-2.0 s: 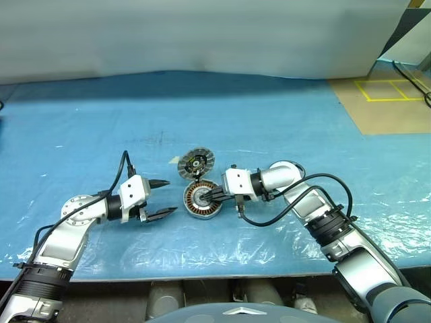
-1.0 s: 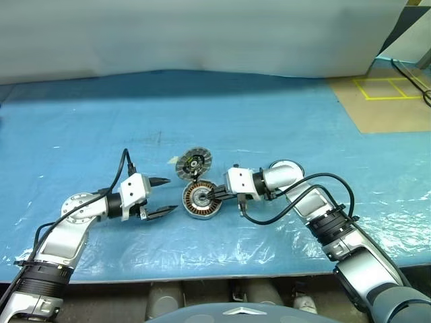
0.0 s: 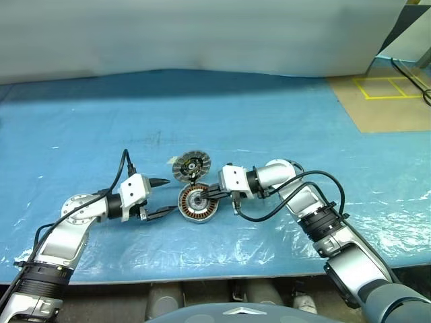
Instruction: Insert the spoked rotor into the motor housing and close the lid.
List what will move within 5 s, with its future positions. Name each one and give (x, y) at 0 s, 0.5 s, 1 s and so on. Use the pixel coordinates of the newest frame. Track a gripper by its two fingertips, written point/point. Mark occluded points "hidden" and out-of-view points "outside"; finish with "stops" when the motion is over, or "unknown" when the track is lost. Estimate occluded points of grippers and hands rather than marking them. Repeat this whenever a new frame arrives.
right gripper: (199, 194)/(202, 197) (199, 191)/(202, 194) (200, 192)/(203, 196) (202, 195)/(204, 199) (196, 195)/(199, 199) (196, 193)/(199, 197) (202, 187)/(205, 191) (235, 178)/(235, 184) (267, 169)/(265, 177) (294, 163)/(290, 172) (295, 166)/(291, 175)

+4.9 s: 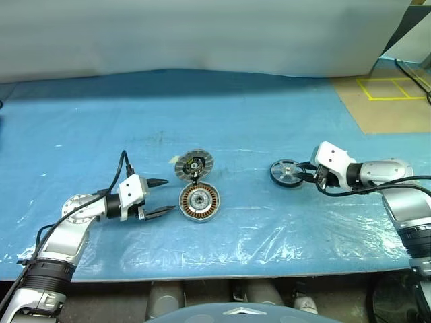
spoked rotor: (288, 173) (283, 175) (263, 179) (225, 186) (207, 191) (205, 192) (203, 194) (201, 197) stops
left gripper: (168, 181)/(176, 206) (169, 179)/(177, 205) (170, 179)/(178, 204) (172, 181)/(179, 206) (173, 183)/(181, 209) (174, 188)/(180, 214) (174, 188)/(180, 214) (173, 188)/(179, 214) (172, 188)/(178, 215) (163, 171)/(172, 194) (154, 145)/(163, 155)
right gripper: (296, 165)/(292, 174) (290, 172)/(288, 178) (269, 179)/(269, 183) (231, 183)/(232, 190) (214, 187)/(215, 193) (212, 187)/(213, 193) (207, 188)/(208, 193) (201, 189)/(202, 193) (195, 191)/(196, 194) (197, 180)/(198, 183) (220, 160)/(220, 162)

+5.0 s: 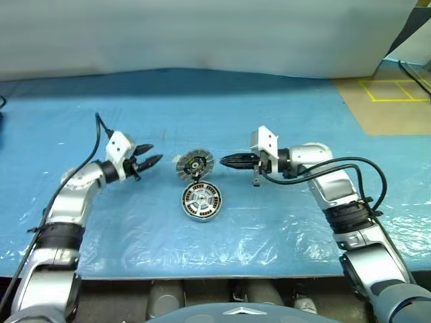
round silver motor lid: (195, 165) (193, 166) (200, 185) (201, 191) (203, 198) stops
left gripper: (154, 145)/(163, 155) (195, 145)/(197, 147) (206, 172)/(208, 176) (200, 184)/(202, 187) (193, 195)/(195, 198) (176, 192)/(178, 195) (172, 189)/(173, 192) stops
right gripper: (220, 160)/(220, 162) (231, 164)/(231, 167) (234, 166)/(234, 168) (225, 164)/(225, 167) (217, 163)/(217, 166) (204, 173)/(204, 200) (194, 181)/(194, 206) (194, 189)/(194, 207) (195, 178)/(194, 208) (193, 184)/(193, 208) (194, 182)/(193, 207)

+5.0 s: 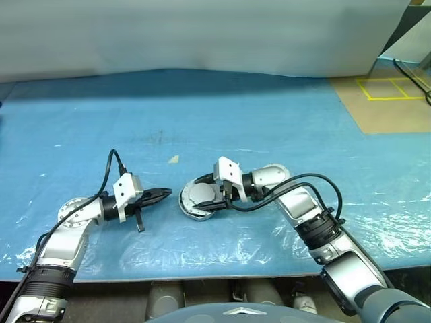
motor housing with copper coils: (199, 201) (197, 198) (197, 196) (197, 196) (194, 194) (194, 192) (194, 190) (195, 189) (196, 189) stops
round silver motor lid: (201, 197) (198, 194) (197, 193) (197, 192) (194, 191) (194, 189) (194, 187) (194, 186) (196, 186) stops
left gripper: (172, 190)/(172, 192) (172, 190)/(172, 192) (170, 190)/(171, 192) (169, 192)/(170, 194) (170, 190)/(171, 192) (171, 190)/(171, 193) (171, 190)/(172, 193) (172, 188)/(173, 191) (178, 188)/(180, 190) (183, 189)/(185, 192) (185, 188)/(186, 191)
right gripper: (194, 182)/(193, 207) (191, 180)/(188, 204) (190, 179)/(186, 202) (189, 179)/(187, 203) (187, 178)/(183, 201) (187, 176)/(184, 199) (187, 174)/(185, 197) (187, 173)/(186, 196) (188, 174)/(187, 196) (189, 173)/(188, 197) (198, 171)/(196, 197)

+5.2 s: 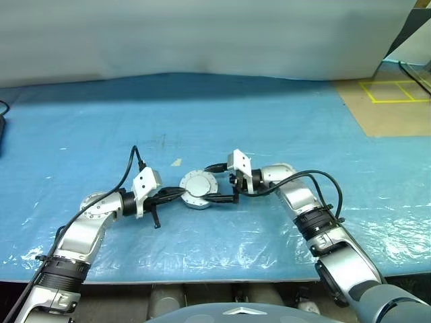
motor housing with copper coils: (199, 191) (200, 186) (199, 185) (200, 185) (199, 185) (199, 185) (199, 185) (201, 178) (209, 161) (204, 150) (197, 151)
round silver motor lid: (199, 188) (200, 183) (199, 182) (200, 182) (199, 182) (199, 183) (199, 183) (200, 176) (208, 157) (204, 147) (197, 148)
left gripper: (185, 188)/(187, 191) (190, 189)/(191, 191) (189, 188)/(190, 191) (188, 188)/(189, 190) (187, 189)/(188, 191) (186, 189)/(187, 191) (185, 188)/(186, 191) (183, 180)/(186, 183) (180, 163)/(187, 166) (182, 156)/(191, 156) (186, 152)/(194, 149)
right gripper: (204, 170)/(201, 197) (222, 166)/(216, 184) (224, 177)/(218, 184) (215, 179)/(208, 174) (215, 183)/(209, 178) (215, 184)/(210, 180) (216, 185)/(211, 180) (218, 177)/(213, 172) (225, 161)/(222, 155) (222, 152)/(219, 144) (216, 153)/(213, 145)

